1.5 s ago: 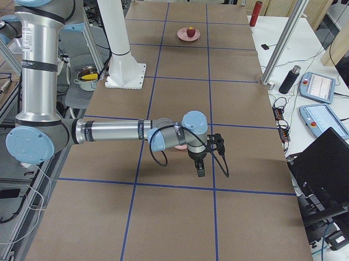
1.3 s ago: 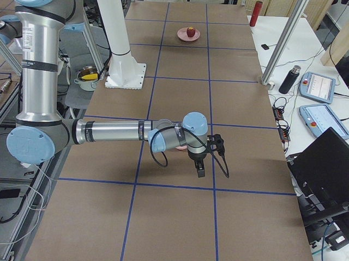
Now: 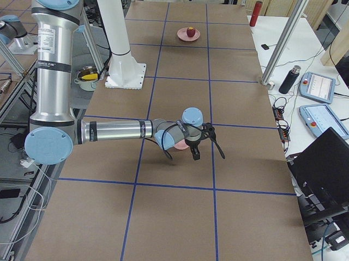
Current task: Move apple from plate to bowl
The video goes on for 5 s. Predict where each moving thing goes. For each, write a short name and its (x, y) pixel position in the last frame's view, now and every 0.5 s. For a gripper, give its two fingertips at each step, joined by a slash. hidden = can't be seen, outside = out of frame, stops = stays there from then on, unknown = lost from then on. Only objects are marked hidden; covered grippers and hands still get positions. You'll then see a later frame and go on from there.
pink bowl: (181, 142) (181, 142) (183, 138) (189, 124) (195, 110) (200, 97) (201, 88) (202, 78) (203, 71) (204, 74) (204, 74)
robot's left gripper: outside outside outside outside/(191, 0) outside/(194, 1) outside/(197, 2) (196, 8)/(195, 12) (193, 13)/(193, 17) (192, 16)/(192, 21) (190, 21)/(190, 26) (190, 24)/(190, 29)
robot's right gripper: (190, 144)/(195, 159) (188, 139)/(192, 154) (183, 140)/(188, 154) (185, 146)/(185, 148) (192, 133)/(192, 133) (199, 98)/(199, 99) (199, 76)/(199, 77) (200, 75)/(200, 75) (202, 78)/(201, 78) (203, 78)/(203, 80) (205, 75)/(203, 85)

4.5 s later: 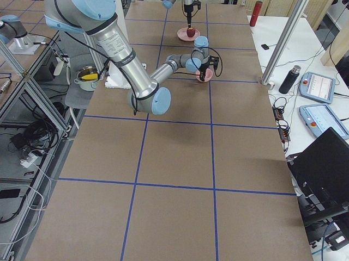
red apple: (191, 32) (191, 32) (191, 32) (191, 32) (190, 31) (190, 32) (197, 47) (202, 60) (204, 70) (204, 72) (203, 73)
robot's left gripper: (190, 21)/(190, 26) (190, 24)/(190, 29) (193, 26)/(192, 31) (192, 28)/(191, 33) (191, 29)/(191, 34) (190, 26)/(189, 30) (192, 39)/(193, 44) (202, 57)/(204, 63) (205, 67)/(207, 73) (203, 68)/(205, 75) (203, 68)/(206, 75)
robot's right gripper: (203, 78)/(203, 80) (204, 75)/(203, 85) (204, 80)/(202, 91) (204, 82)/(203, 93) (204, 84)/(202, 95) (202, 91)/(201, 103) (202, 112)/(203, 124) (202, 122)/(205, 135) stops

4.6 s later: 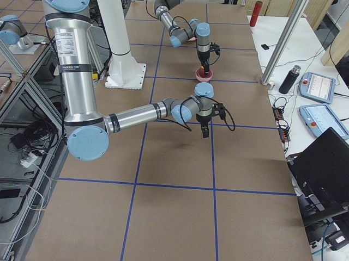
robot's left gripper: (203, 69)/(205, 75) (203, 68)/(206, 75) (200, 58)/(203, 64) (194, 26)/(193, 33) (198, 7)/(195, 12) (193, 1)/(192, 5) (193, 0)/(191, 4) outside/(191, 2) outside outside outside
robot's right gripper: (202, 123)/(205, 136) (202, 123)/(205, 136) (202, 123)/(204, 136) (205, 135)/(208, 151) (204, 140)/(207, 157) (201, 142)/(203, 159) (197, 142)/(199, 159) (200, 142)/(203, 159) (202, 144)/(205, 161) (203, 142)/(206, 159) (201, 141)/(205, 158)

